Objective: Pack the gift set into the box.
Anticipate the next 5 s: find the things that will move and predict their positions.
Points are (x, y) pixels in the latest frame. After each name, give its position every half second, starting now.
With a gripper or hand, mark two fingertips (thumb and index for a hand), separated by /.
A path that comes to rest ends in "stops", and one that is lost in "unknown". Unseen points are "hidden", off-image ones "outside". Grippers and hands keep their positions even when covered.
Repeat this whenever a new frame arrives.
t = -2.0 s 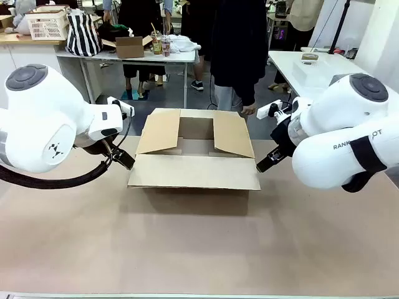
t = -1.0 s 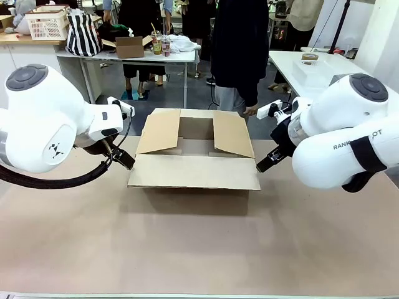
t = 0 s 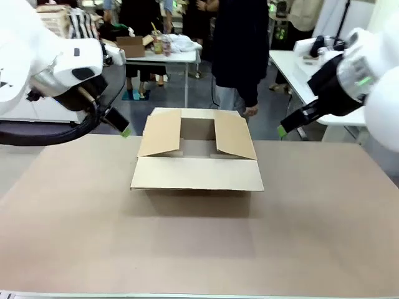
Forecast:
hand on the left: (253, 115)/(246, 115) (252, 114)/(245, 115) (250, 116)/(244, 117) (255, 120)/(248, 121) (288, 108)/(282, 111) (341, 96)/(337, 101) (372, 88)/(369, 95) outside outside outside outside
robot's left gripper: (126, 133)/(102, 119) (143, 134)/(123, 123) (136, 93)/(144, 108) (140, 99)/(144, 118) (166, 113)/(143, 118) (174, 118)/(148, 119) (174, 118)/(148, 119) (178, 125)/(149, 120) (175, 132)/(146, 120) (184, 139)/(157, 129) (181, 142)/(155, 133)
robot's right gripper: (307, 118)/(279, 129) (296, 117)/(270, 120) (270, 101)/(260, 69) (269, 103)/(261, 68) (272, 102)/(264, 66) stops

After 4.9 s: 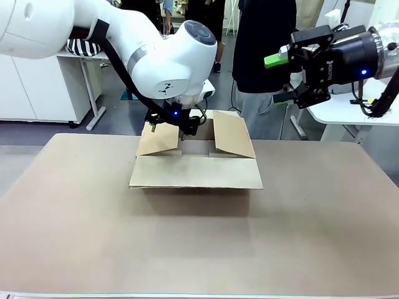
hand on the left: outside outside outside (355, 89)/(351, 97) outside outside outside (364, 88)/(363, 98) outside outside outside
robot's left gripper: (183, 140)/(156, 131) (176, 141)/(149, 131) (167, 121)/(138, 111) (147, 121)/(117, 115) (139, 123)/(109, 124) (130, 125)/(101, 131) stops
robot's right gripper: (272, 101)/(264, 65) (272, 101)/(264, 65) (272, 101)/(264, 65) (272, 101)/(264, 65) (272, 101)/(264, 65) (272, 101)/(264, 65) (272, 101)/(264, 65) (260, 104)/(244, 75) (250, 108)/(222, 99) (251, 108)/(221, 103) (248, 120)/(219, 124)

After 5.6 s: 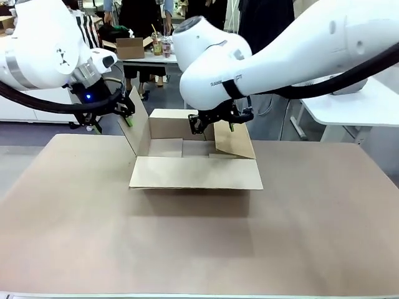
gray zippered pouch: (348, 83) (353, 83) (362, 84) hidden hidden hidden hidden hidden hidden hidden hidden
hand on the left: outside (341, 89)/(337, 94) (359, 78)/(355, 86) (345, 67)/(338, 73) (334, 59)/(325, 62) outside outside outside outside outside (330, 78)/(326, 85)
robot's right gripper: (231, 131)/(206, 139) (248, 121)/(223, 131) (276, 107)/(248, 116) (278, 109)/(249, 117) (283, 121)/(254, 122) (288, 133)/(261, 126) stops

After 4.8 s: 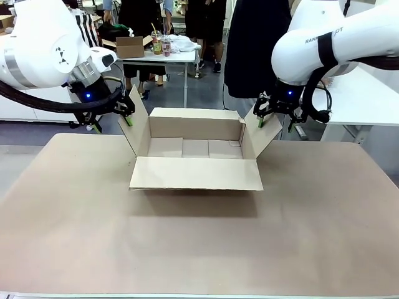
translucent plastic basket: hidden hidden hidden hidden (221, 81) (203, 105) (200, 129) (197, 148) stops
gray zippered pouch: hidden hidden hidden hidden (221, 79) (201, 105) (198, 132) (195, 153) stops
hand on the left: (330, 78)/(326, 85) outside outside (245, 70)/(244, 76) (183, 69)/(182, 75) (159, 92)/(154, 100) (161, 115)/(152, 125) (163, 133)/(150, 145) outside outside outside
hand on the right: outside outside outside outside (254, 70)/(261, 73) (239, 90)/(249, 96) (232, 117)/(246, 125) (228, 136)/(244, 145) (234, 126)/(244, 134) (241, 117)/(244, 123) outside

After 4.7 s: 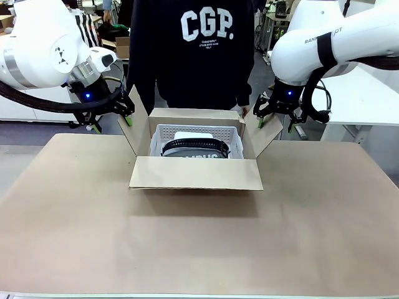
hand on the right: (243, 113)/(244, 118) outside outside (257, 132)/(257, 138) (255, 130)/(255, 136) (256, 130)/(256, 135) (256, 130)/(256, 135) (249, 129)/(251, 133) (242, 128)/(245, 132) (235, 126)/(241, 130) (231, 119)/(242, 128)
robot's left gripper: (131, 125)/(102, 131) (131, 125)/(102, 131) (137, 124)/(109, 132) (118, 77)/(107, 104) (55, 64)/(57, 103) (64, 65)/(66, 103) stops
robot's right gripper: (288, 132)/(260, 127) (288, 132)/(260, 127) (283, 131)/(256, 124) (281, 101)/(266, 83) (314, 109)/(326, 77) (306, 104)/(314, 74) stops

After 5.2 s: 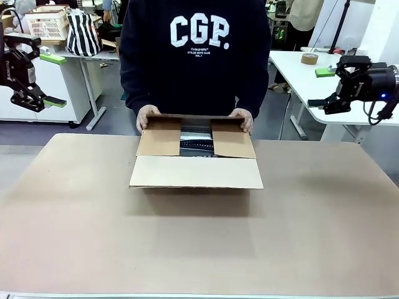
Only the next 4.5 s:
brown cardboard box: (196, 151) (196, 151) (196, 151) (196, 151) (196, 151) (196, 151) (195, 154) (199, 152) (198, 162) (196, 175)
hand on the left: (160, 114)/(145, 127) (159, 120)/(141, 133) (139, 134)/(141, 151) (156, 131)/(159, 149) (189, 133)/(185, 149) (198, 138)/(193, 156) (186, 137)/(169, 151) (181, 121)/(159, 130) (180, 125)/(161, 132) (181, 135)/(164, 140)
hand on the right: (229, 116)/(243, 128) (211, 119)/(216, 128) (201, 117)/(211, 129) (202, 118)/(211, 129) (203, 118)/(210, 130) (205, 119)/(209, 130) (221, 133)/(230, 140) (211, 114)/(220, 122) (209, 115)/(217, 126) (212, 124)/(219, 136)

